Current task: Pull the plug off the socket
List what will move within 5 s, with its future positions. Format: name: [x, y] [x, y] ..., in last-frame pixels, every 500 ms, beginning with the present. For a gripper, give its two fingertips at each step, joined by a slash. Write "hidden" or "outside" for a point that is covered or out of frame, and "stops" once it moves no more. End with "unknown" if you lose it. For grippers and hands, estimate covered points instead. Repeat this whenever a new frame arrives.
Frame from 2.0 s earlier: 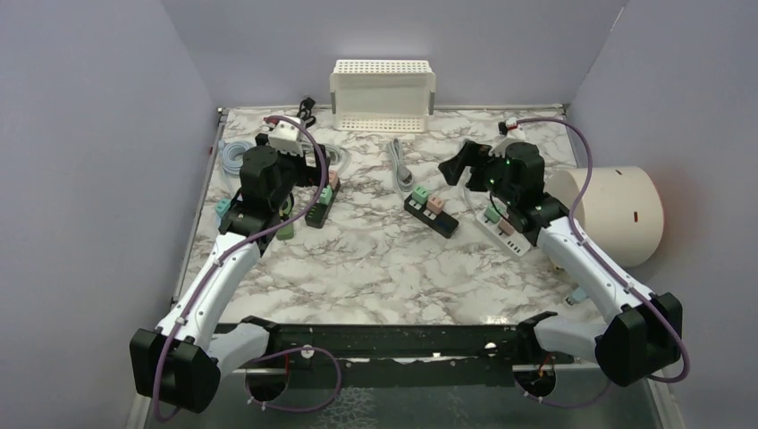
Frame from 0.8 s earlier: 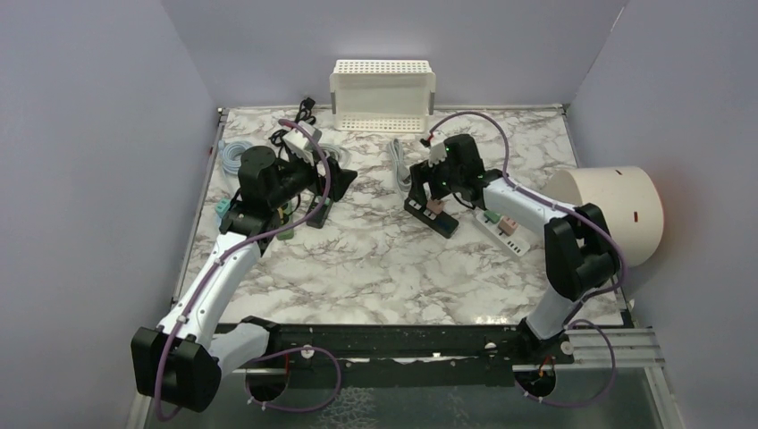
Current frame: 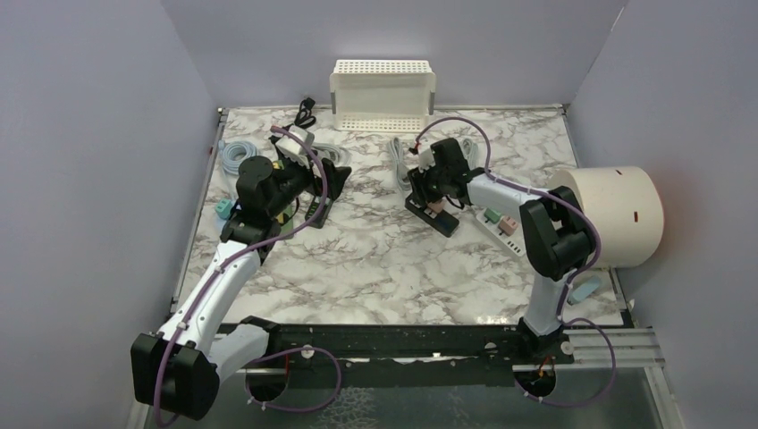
black power strip: [431, 216] [422, 211] [403, 192] [398, 189] [400, 187] [376, 181] [377, 164] [370, 159] [354, 172] stops
green plug: [420, 194] hidden hidden [400, 166] [407, 166] [415, 171] [423, 190] [414, 209] [406, 214] stops
pink plug: [435, 205] [430, 201] [415, 183] [410, 184] [416, 185] [391, 177] [392, 171] [384, 168] [370, 173] stops
robot's left gripper: [319, 152]/[351, 168] [337, 173]/[365, 178] [373, 195]/[398, 199] [400, 203]/[408, 203] [404, 198]/[411, 198] [377, 192]/[384, 190] [378, 169]/[385, 173] [367, 173]/[373, 176] [353, 180]/[361, 181] [353, 178]/[361, 178] [359, 178]/[368, 178]
robot's right gripper: [415, 198]/[425, 192] [409, 189]/[416, 186] [393, 169]/[399, 166] [387, 169]/[393, 166] [398, 166]/[404, 162] [409, 173]/[416, 169] [423, 193]/[429, 191] [406, 213]/[411, 214] [395, 209]/[409, 212] [390, 191]/[406, 189] [377, 176]/[390, 172]

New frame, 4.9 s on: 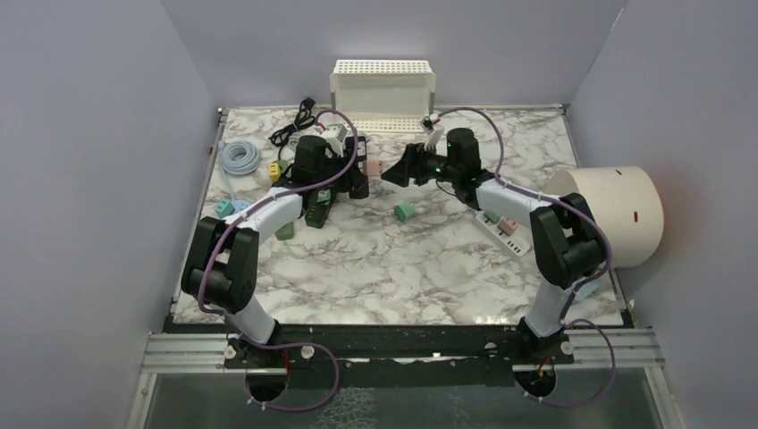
black power strip: [356, 167] [360, 168] [345, 157] [321, 143] [282, 126] [284, 110] [267, 116] hidden [262, 140] stops
pink plug: [373, 168] [377, 168] [387, 153] [392, 155] [388, 185] [380, 185] [383, 195] hidden [381, 205] stops
robot's left gripper: [358, 178]/[366, 179] [361, 179]/[369, 180] [350, 168]/[360, 168] [334, 150]/[344, 149] [277, 126]/[287, 123] [284, 111]/[292, 110] [259, 119]/[283, 111] [286, 100]/[319, 102] [342, 161]/[371, 167] [370, 172]/[392, 190] [369, 188]/[386, 207]
robot's right gripper: [382, 176]/[395, 172] [368, 176]/[372, 174] [378, 165]/[384, 163] [390, 167]/[396, 165] [385, 198]/[390, 195] [377, 194]/[382, 191] [382, 205]/[386, 202] [370, 216]/[381, 206] [391, 205]/[410, 195] [398, 213]/[417, 206] [397, 208]/[410, 202]

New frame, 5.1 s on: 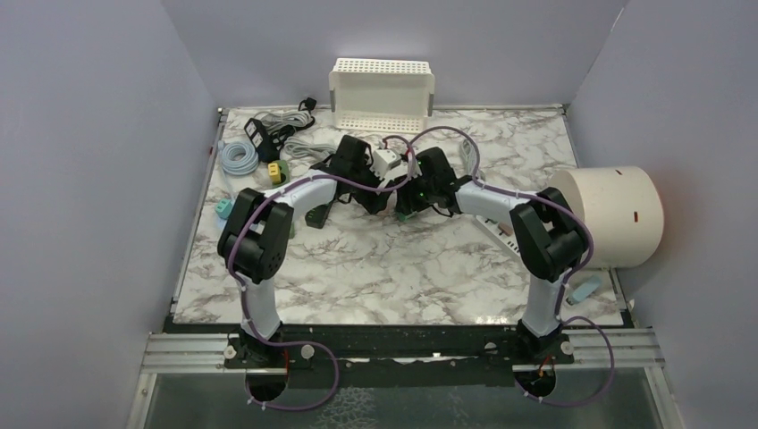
robot's left gripper: [369, 190]/[385, 208] [372, 202]/[383, 214] [376, 206]/[383, 212] [371, 216]/[380, 217] [368, 215]/[382, 213] [354, 200]/[381, 195] [304, 160]/[335, 154] [296, 198]/[325, 193] [306, 205]/[333, 199] [301, 187]/[330, 183] [324, 176]/[351, 177]
robot's right gripper: [397, 208]/[409, 203] [396, 209]/[410, 202] [396, 215]/[408, 208] [392, 215]/[403, 205] [386, 223]/[391, 206] [394, 208]/[402, 187] [387, 234]/[396, 230] [387, 230]/[398, 227] [394, 217]/[405, 215] [423, 182]/[439, 180] [477, 197]/[506, 186]

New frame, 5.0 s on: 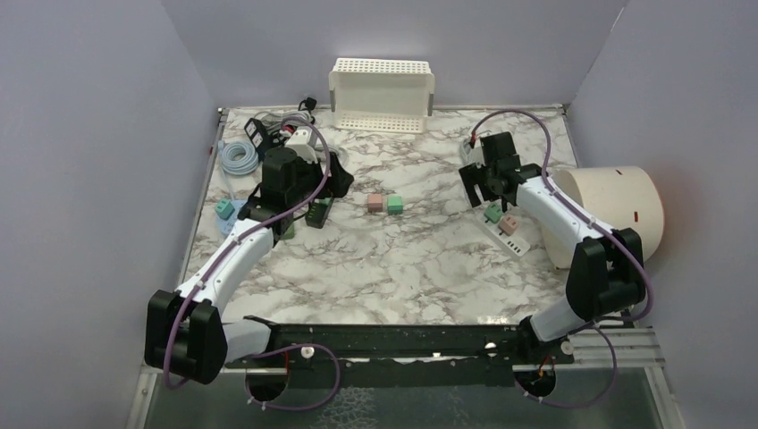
white power strip: [503, 233] [503, 233] [503, 239] [503, 242] [491, 228] [479, 213] [470, 205] [468, 201] [444, 164] [424, 75] [380, 59]
green plug: [493, 214] [493, 214] [496, 220] [497, 223] hidden hidden hidden hidden [477, 160] [449, 192] [423, 200]
pink plug: [508, 225] [508, 225] [509, 233] [509, 236] [498, 221] [487, 206] [483, 205] [484, 203] [461, 166] [442, 86] [401, 75]
robot's left gripper: [325, 175]/[352, 177] [369, 159]/[384, 177] [387, 156]/[380, 187] [396, 158]/[387, 185] [423, 180]/[424, 203] [454, 222]/[475, 235] [470, 226]/[490, 236] [476, 229]/[485, 234] [454, 193]/[461, 195] [427, 104]/[435, 110] [382, 91]/[392, 98]
robot's right gripper: [478, 197]/[507, 186] [477, 210]/[492, 202] [480, 217]/[495, 212] [487, 218]/[502, 213] [490, 222]/[497, 220] [476, 188]/[484, 187] [472, 184]/[480, 183] [474, 180]/[483, 179] [475, 163]/[483, 160] [447, 194]/[452, 190] [423, 203]/[422, 198]

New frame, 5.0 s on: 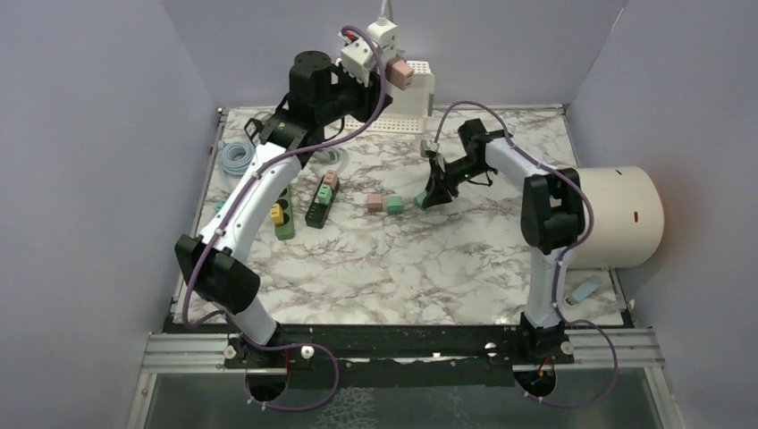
white power strip: [379, 59] [366, 68] [366, 70] [366, 81] [360, 87] [360, 92] [360, 96] [360, 97] [360, 95] [358, 96] [357, 106]
pink plug: [400, 75] [386, 81] [386, 83] [386, 93] [379, 100] [379, 104] [379, 107] [379, 107] [378, 106] [376, 105] [375, 113]
robot's left gripper: [381, 90]/[391, 97] [367, 97]/[377, 104] [368, 97]/[377, 104] [368, 111]/[377, 118] [359, 114]/[369, 120] [358, 122]/[368, 128] [359, 124]/[369, 130] [358, 123]/[368, 129] [358, 122]/[367, 128] [356, 121]/[366, 127] [354, 135]/[364, 140]
robot's right gripper: [423, 204]/[422, 198] [422, 209]/[421, 204] [421, 217]/[418, 190] [406, 181]/[423, 179] [438, 144]/[460, 167] [426, 172]/[442, 200] [427, 197]/[440, 220] [429, 203]/[437, 213] [408, 196]/[421, 198] [404, 201]/[431, 202] [404, 147]/[434, 144]

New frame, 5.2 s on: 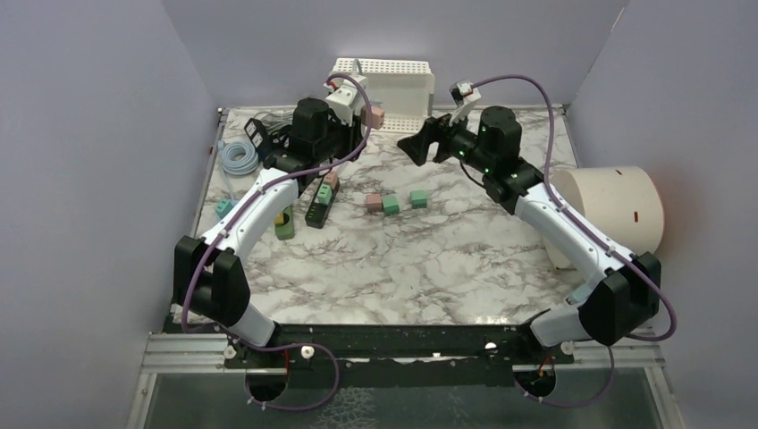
white power strip: [356, 111] [356, 110] [356, 109] [318, 110] [281, 108] [264, 106] [269, 113] [272, 121] stops
pink plug: [374, 117] [375, 115] [375, 113] [378, 113] [374, 138] [363, 172] [354, 192] [353, 206] [356, 203] stops
robot's left gripper: [355, 138]/[365, 142] [359, 138]/[369, 142] [361, 138]/[370, 141] [345, 136]/[355, 137] [297, 128]/[307, 127] [276, 127]/[284, 128] [277, 124]/[284, 124] [262, 122]/[287, 122] [251, 104]/[280, 104] [253, 113]/[281, 114] [249, 111]/[279, 110]
robot's right gripper: [399, 143]/[421, 132] [372, 141]/[386, 128] [367, 122]/[374, 114] [371, 119]/[375, 115] [378, 117]/[381, 110] [369, 183]/[369, 178] [351, 202]/[350, 196] [357, 210]/[356, 204] [356, 208]/[355, 193] [353, 195]/[352, 173] [325, 129]/[349, 120]

